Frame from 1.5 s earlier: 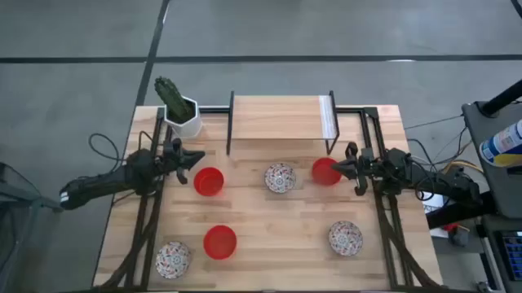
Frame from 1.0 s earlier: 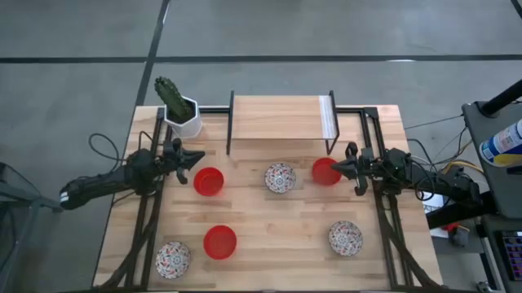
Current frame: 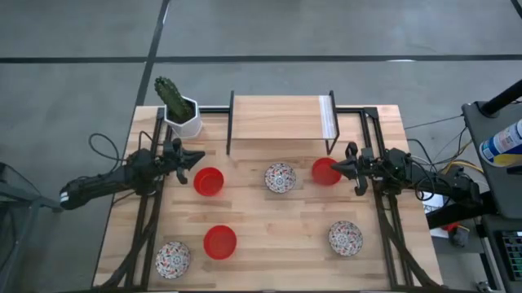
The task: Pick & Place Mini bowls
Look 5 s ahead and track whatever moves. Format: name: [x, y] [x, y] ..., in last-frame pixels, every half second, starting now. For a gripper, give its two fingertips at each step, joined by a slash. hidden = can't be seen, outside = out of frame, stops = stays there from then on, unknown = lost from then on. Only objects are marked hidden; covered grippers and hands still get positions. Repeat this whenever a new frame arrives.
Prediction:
robot's right gripper: [330, 167]/[330, 167] [330, 167]/[330, 167] [330, 166]/[330, 165] [332, 151]/[332, 151] [330, 157]/[330, 157] [329, 169]/[330, 169] [338, 171]/[344, 173] [340, 175]/[345, 175] [339, 174]/[343, 174] [338, 175]/[341, 175] [337, 175]/[338, 175]

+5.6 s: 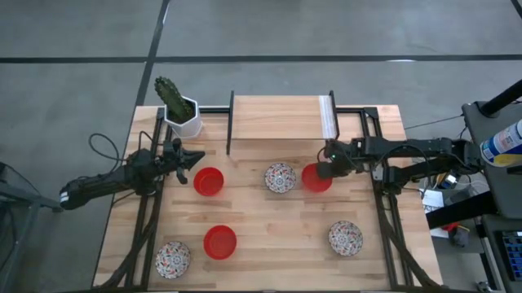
red mini bowl: [316, 177] [310, 166] [306, 152] [309, 130] [313, 114] stops
robot's right gripper: [327, 176]/[327, 176] [321, 165]/[321, 165] [316, 148]/[316, 148] [321, 126]/[321, 126] [323, 113]/[323, 113] [323, 112]/[323, 112] [323, 112]/[323, 112] [321, 111]/[325, 111] [322, 105]/[326, 105] [317, 112]/[320, 111] [308, 123]/[308, 123]

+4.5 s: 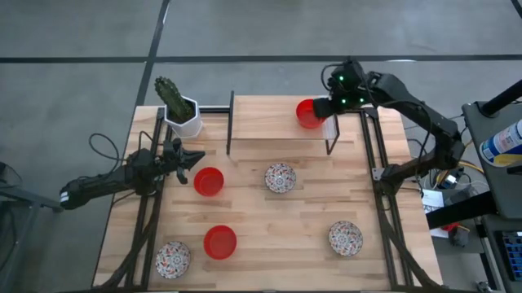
red mini bowl: [209, 181] [209, 181] [209, 181] [209, 181] [209, 181] [209, 181] [209, 181] [209, 181] [212, 178] [224, 161] [226, 141]
robot's left gripper: [205, 155]/[205, 155] [205, 154]/[205, 155] [205, 154]/[205, 154] [200, 157]/[201, 157] [198, 161]/[203, 162] [199, 167]/[204, 170] [196, 169]/[202, 172] [197, 175]/[200, 176] [203, 173]/[203, 173] [215, 153]/[215, 153] [217, 133]/[217, 133]
robot's right gripper: [317, 112]/[320, 111] [308, 123]/[308, 123] [299, 121]/[299, 121] [297, 124]/[297, 124] [296, 125]/[296, 124] [296, 126]/[296, 126] [293, 130]/[293, 130] [290, 130]/[290, 130] [289, 133]/[289, 133] [286, 139]/[286, 139] [277, 138]/[280, 137]

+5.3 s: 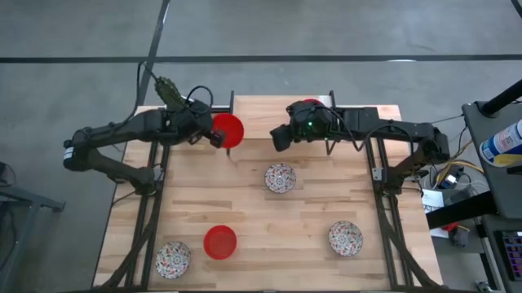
red mini bowl: [227, 130] [233, 108] [237, 107] [239, 107] [241, 106] [247, 103] [258, 99] [270, 95] [288, 98] [313, 106] [315, 104]
robot's left gripper: [215, 119]/[215, 119] [219, 98]/[219, 98] [222, 96]/[222, 96] [224, 99]/[224, 99] [225, 99]/[225, 99] [227, 97]/[232, 101] [225, 92]/[232, 97] [227, 94]/[234, 99] [214, 87]/[220, 92] [208, 87]/[213, 91] [212, 91]/[217, 95]
robot's right gripper: [270, 133]/[274, 131] [258, 120]/[262, 117] [253, 116]/[257, 113] [253, 111]/[257, 109] [255, 110]/[256, 109] [257, 105]/[257, 105] [261, 98]/[261, 98] [275, 94]/[276, 94] [303, 97]/[303, 97] [326, 105]/[326, 105] [324, 108]/[324, 108]

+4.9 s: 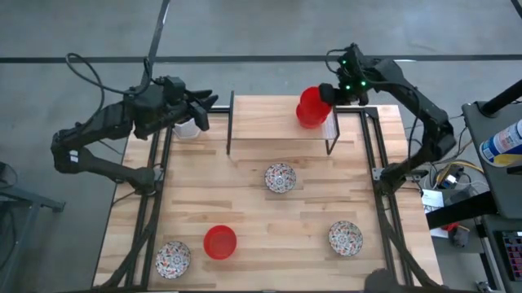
red mini bowl: [316, 103] [312, 112] stops
red mini bowl: [220, 242] [220, 242] [220, 242] [220, 242] [220, 242] [220, 242] [221, 243] [221, 245] [225, 233] [233, 202] [242, 172]
robot's left gripper: [211, 90]/[217, 94] [214, 93]/[219, 97] [213, 99]/[219, 103] [223, 138]/[227, 141] [214, 205]/[217, 209] [212, 223]/[215, 229] [215, 222]/[218, 229] [217, 224]/[219, 230] [216, 226]/[219, 232] [222, 223]/[222, 223] [233, 158]/[233, 158]
robot's right gripper: [327, 106]/[327, 106] [324, 113]/[324, 113] [324, 110]/[328, 111] [313, 106]/[317, 104] [315, 125]/[318, 121] [308, 137]/[310, 133] [291, 146]/[294, 143] [286, 146]/[288, 143] [284, 145]/[287, 143] [283, 155]/[285, 154] [269, 173]/[272, 170]

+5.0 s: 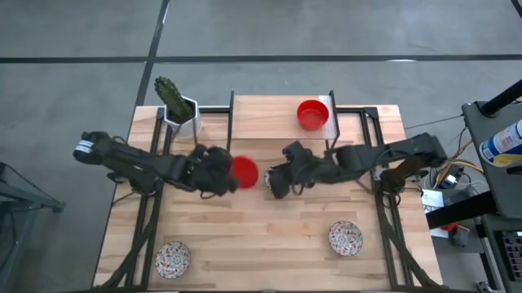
red mini bowl: [242, 172] [237, 148] [237, 145] [238, 143] [260, 128] [289, 109] [312, 97] [315, 106] [313, 110] stops
robot's left gripper: [233, 158]/[233, 158] [224, 132]/[224, 132] [224, 133]/[224, 133] [226, 132]/[226, 132] [222, 122]/[228, 127] [221, 125]/[227, 131] [222, 125]/[228, 131] [223, 126]/[229, 131] [223, 126]/[229, 131] [224, 134]/[230, 139] [226, 138]/[232, 142]
robot's right gripper: [269, 173]/[272, 170] [256, 157]/[261, 154] [249, 146]/[257, 141] [252, 139]/[252, 138] [262, 130]/[263, 130] [306, 104]/[306, 104] [326, 100]/[326, 100] [327, 106]/[327, 106] [324, 109]/[324, 109] [320, 109]/[328, 108] [312, 112]/[321, 106]

